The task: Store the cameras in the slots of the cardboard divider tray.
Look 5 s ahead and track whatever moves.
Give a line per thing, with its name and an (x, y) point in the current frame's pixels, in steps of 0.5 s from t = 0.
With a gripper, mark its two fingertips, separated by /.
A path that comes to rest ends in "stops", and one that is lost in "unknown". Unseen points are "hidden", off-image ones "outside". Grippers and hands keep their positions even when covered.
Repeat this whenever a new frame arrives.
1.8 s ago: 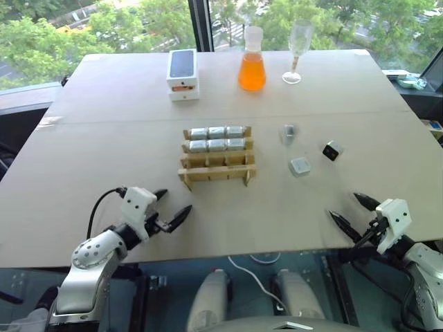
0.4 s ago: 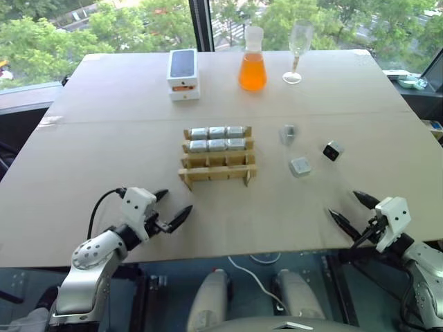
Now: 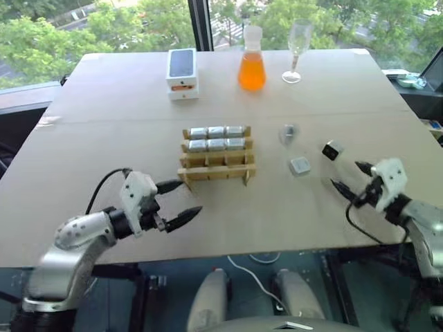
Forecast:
small silver camera: (332, 151) (332, 150) (322, 145) (261, 145) (188, 158) (186, 161) (190, 163) (197, 163) (188, 164) (191, 163) (193, 163)
left gripper: (184, 181)/(203, 206) (187, 167)/(200, 200) (185, 158)/(195, 195) (158, 168)/(174, 201) (128, 186)/(153, 215) (127, 189)/(156, 216) (131, 188)/(160, 216) (145, 182)/(171, 212) (173, 164)/(190, 196) (174, 163)/(190, 194) (177, 163)/(194, 194)
right gripper: (330, 179)/(354, 162) (326, 162)/(346, 149) (313, 148)/(326, 137) (252, 151)/(260, 138) (181, 166)/(190, 149) (179, 168)/(188, 153) (187, 175)/(193, 151) (215, 137)/(226, 104) (289, 171)/(310, 166) (283, 174)/(306, 168) (288, 171)/(305, 163)

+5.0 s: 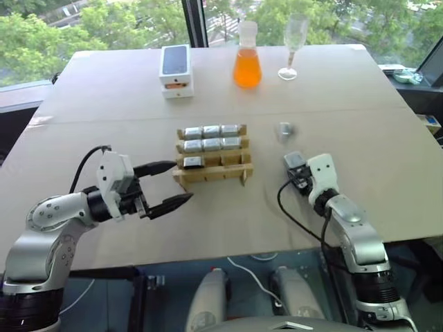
small silver camera: (295, 161) (263, 131) (244, 139) (236, 145) (235, 149) (235, 151) (218, 148) (213, 149) (211, 154) stops
left gripper: (177, 163)/(194, 194) (210, 118)/(227, 142) (228, 125)/(235, 151) (236, 131)/(240, 158) (236, 138)/(241, 160) (235, 142)/(241, 156) (215, 138)/(222, 153) (210, 140)/(217, 155) (209, 143)/(216, 159) (207, 138)/(215, 163) (192, 139)/(210, 169)
right gripper: (288, 171)/(305, 163) (265, 145)/(270, 121) (250, 148)/(247, 127) (243, 151)/(236, 135) (243, 152)/(234, 139) (242, 157)/(232, 132) (277, 194)/(283, 164) (293, 207)/(304, 175) (296, 202)/(308, 172) (284, 169)/(304, 149) (272, 146)/(293, 132)

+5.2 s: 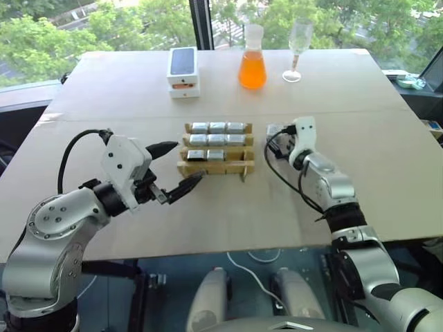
small silver camera: (197, 156) (190, 158) (190, 158) (189, 158) (187, 159) (185, 159) (185, 158) (187, 158) stops
small silver camera: (215, 156) (209, 157) (209, 157) (208, 157) (206, 158) (205, 158) (205, 158) (206, 157) stops
small silver camera: (275, 133) (268, 133) (267, 134) (266, 134) (266, 134) (236, 148) (226, 149) (226, 150) (218, 142) (229, 143) (231, 148)
cardboard divider tray: (217, 152) (210, 153) (210, 153) (210, 153) (208, 154) (207, 154) (207, 154) (208, 153) stops
left gripper: (179, 143)/(205, 173) (178, 147)/(205, 176) (179, 147)/(206, 176) (179, 142)/(204, 169) (197, 129)/(212, 154) (222, 135)/(225, 159) (225, 134)/(226, 160) (224, 143)/(230, 153) (215, 134)/(223, 147) (225, 136)/(233, 148) (228, 138)/(235, 154)
right gripper: (268, 142)/(285, 129) (260, 138)/(277, 127) (251, 140)/(275, 127) (259, 139)/(272, 127) (258, 144)/(261, 121) (234, 160)/(225, 137) (228, 163)/(214, 140) (217, 163)/(208, 135) (269, 198)/(280, 167) (275, 205)/(288, 178) (279, 206)/(293, 180)

